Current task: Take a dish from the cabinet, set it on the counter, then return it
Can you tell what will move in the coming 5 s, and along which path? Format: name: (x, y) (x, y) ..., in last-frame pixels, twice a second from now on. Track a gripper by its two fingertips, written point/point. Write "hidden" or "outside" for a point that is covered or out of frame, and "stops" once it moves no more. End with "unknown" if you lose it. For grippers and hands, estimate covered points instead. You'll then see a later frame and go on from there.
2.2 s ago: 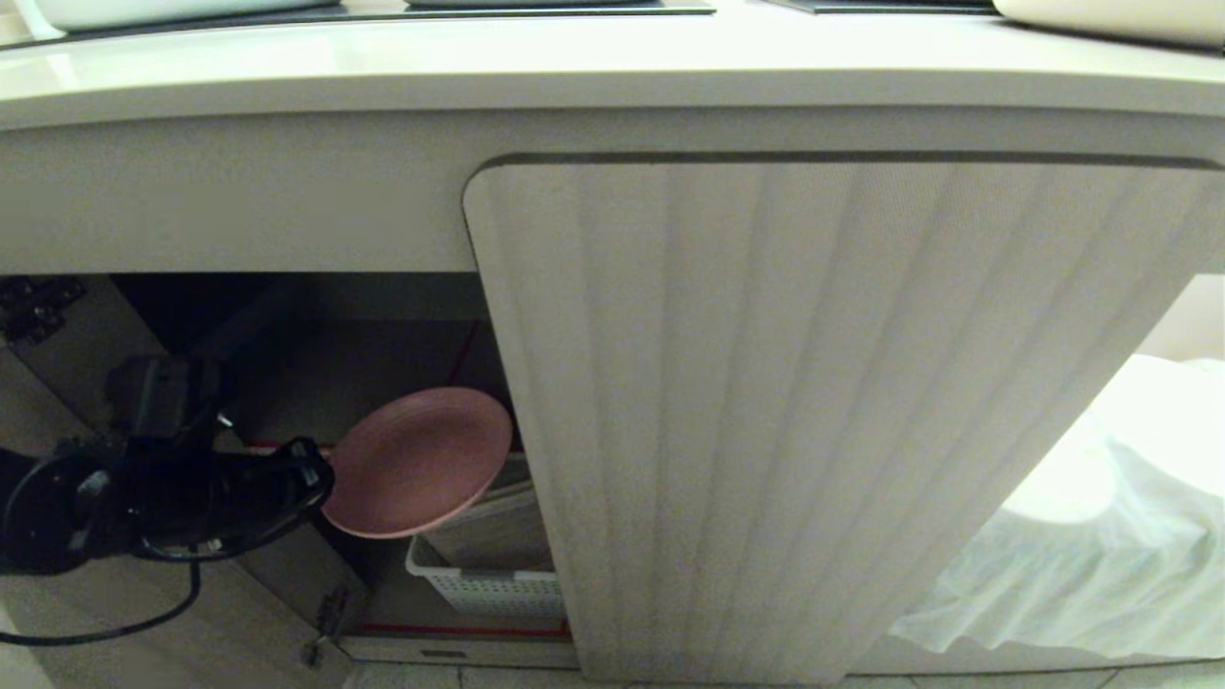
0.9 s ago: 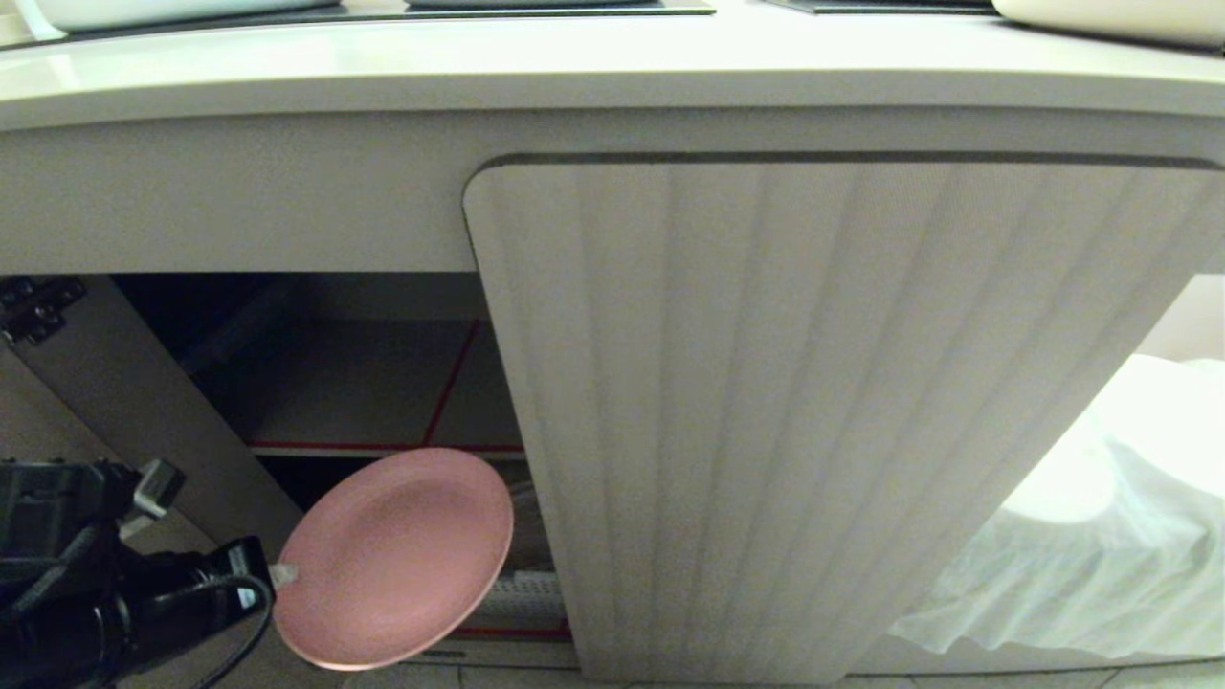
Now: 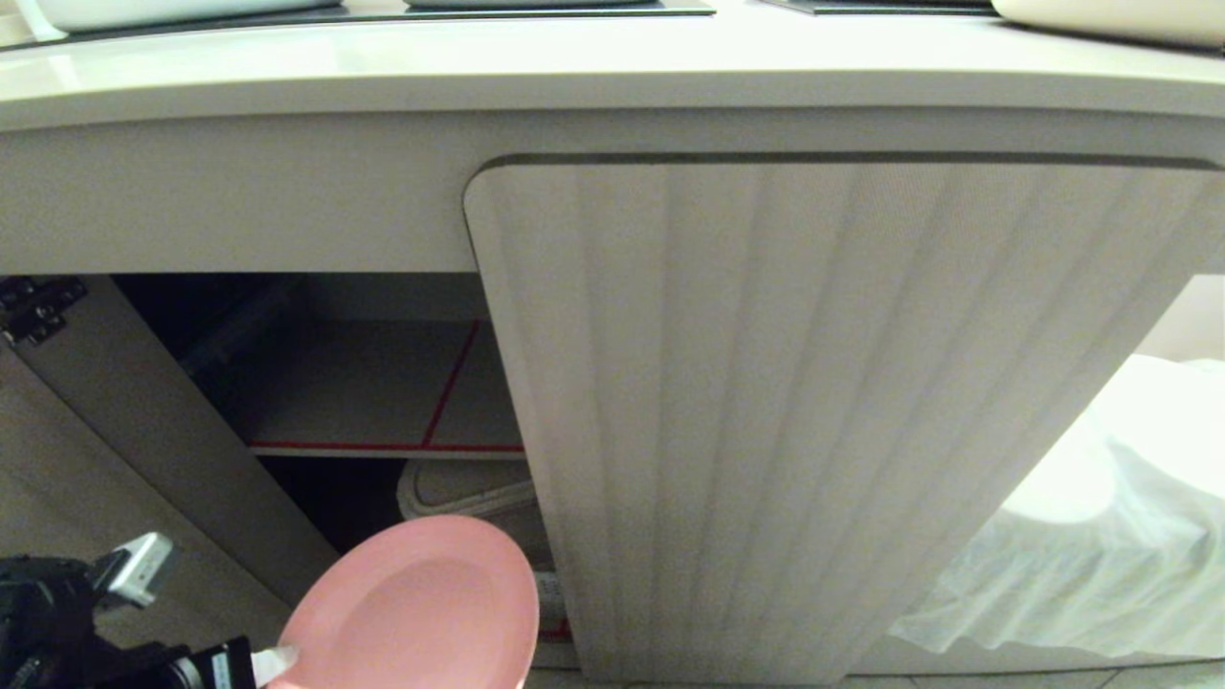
pink plate: (404, 628) (400, 654) (400, 672) stops
robot's left gripper: (278, 645)/(282, 643) outside outside outside outside outside stops

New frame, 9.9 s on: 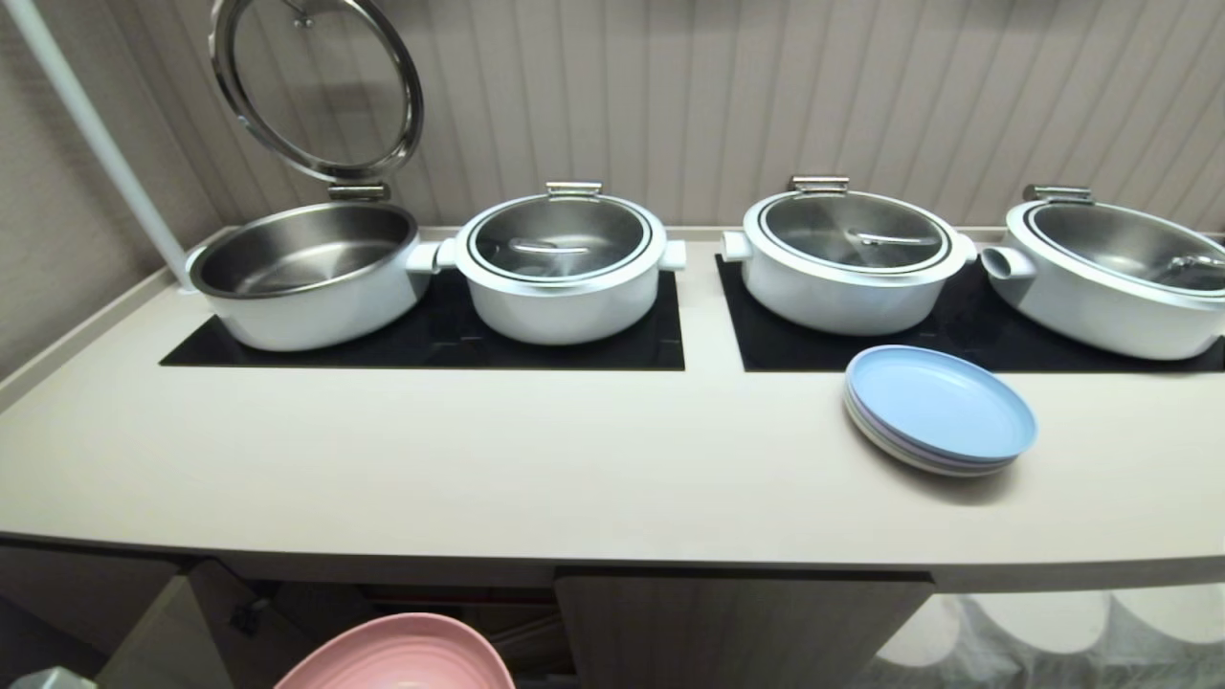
pink plate: (394, 670) (397, 663) (399, 657) (415, 644) (442, 619) (487, 561) (555, 499) (611, 480) (635, 492) (657, 500) (662, 486)
robot's left gripper: outside outside outside (256, 685)/(261, 684) (303, 617)/(308, 616) (366, 535)/(370, 534) (449, 464)/(453, 463) (519, 450)/(523, 449) (551, 462)/(555, 462) (558, 471)/(561, 470) (565, 457)/(569, 457)

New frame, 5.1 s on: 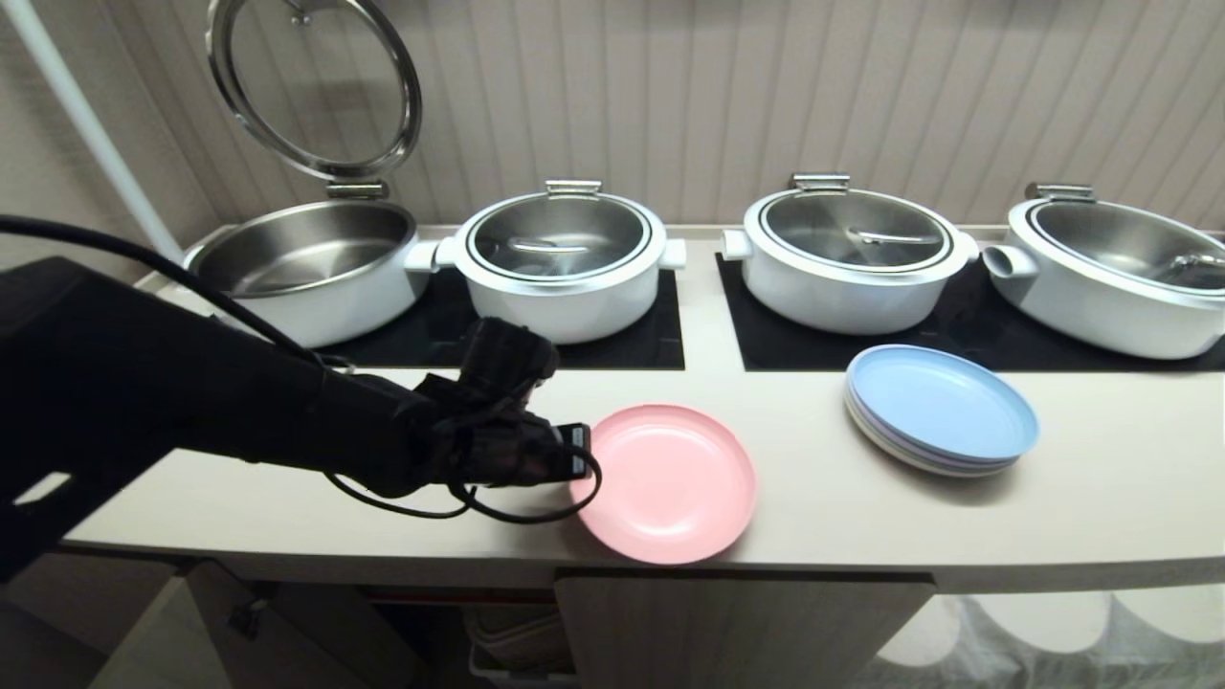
robot's left gripper: (566, 456)/(570, 456) (572, 450)/(575, 450) (573, 447)/(577, 446) (570, 443)/(583, 441) (551, 440)/(603, 431) (533, 431)/(602, 418) (520, 409)/(586, 396) (519, 409)/(522, 409) (457, 420)/(460, 419) (387, 414)/(390, 413) (278, 421)/(282, 421)

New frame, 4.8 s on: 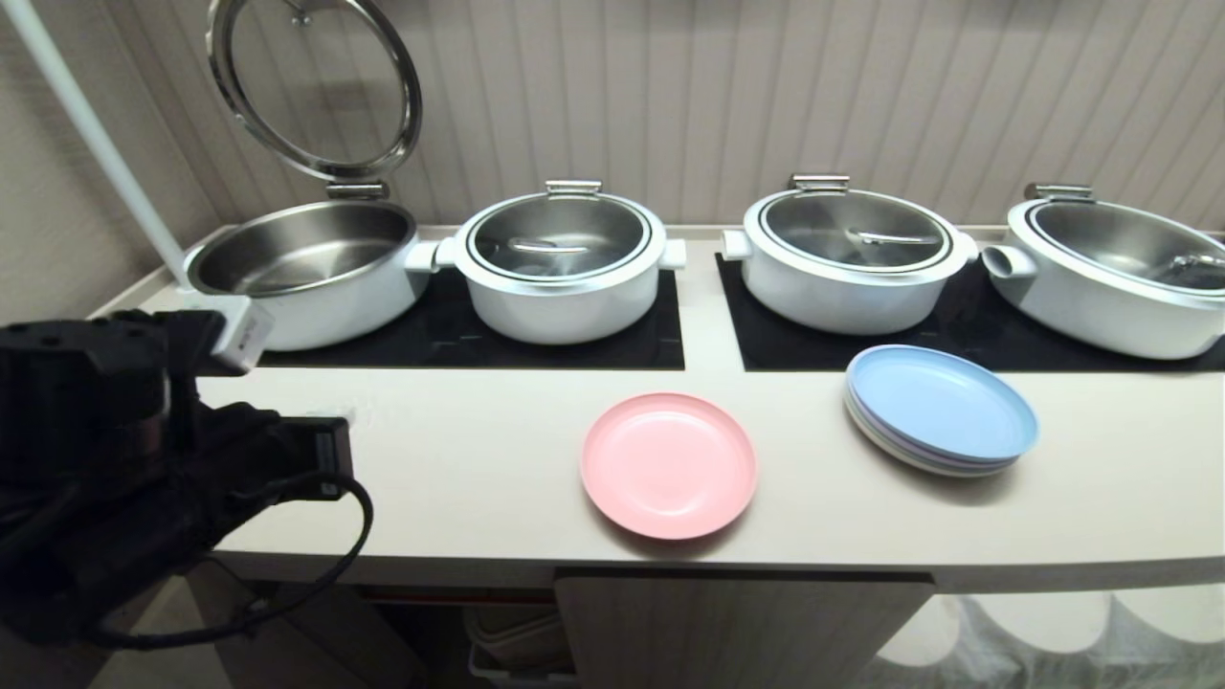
robot's left gripper: (334, 409)/(337, 409) (176, 484)/(180, 484) (59, 638)/(64, 639) outside outside outside outside outside outside outside outside

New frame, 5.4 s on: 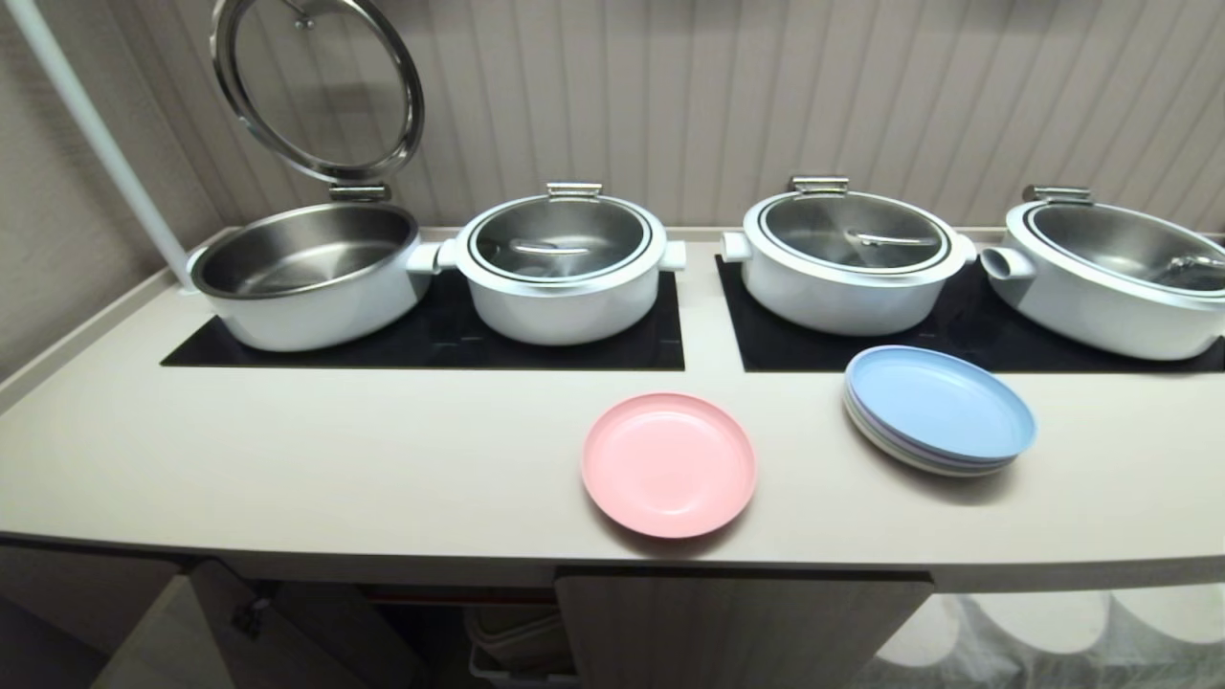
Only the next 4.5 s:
robot's left gripper: outside (131, 599)/(135, 599) (271, 516)/(274, 517) (442, 440)/(445, 440) (527, 419)/(530, 419) (570, 436)/(572, 437) (578, 441)/(581, 441) (568, 435)/(595, 436) (539, 436)/(604, 437) (532, 446)/(609, 448)

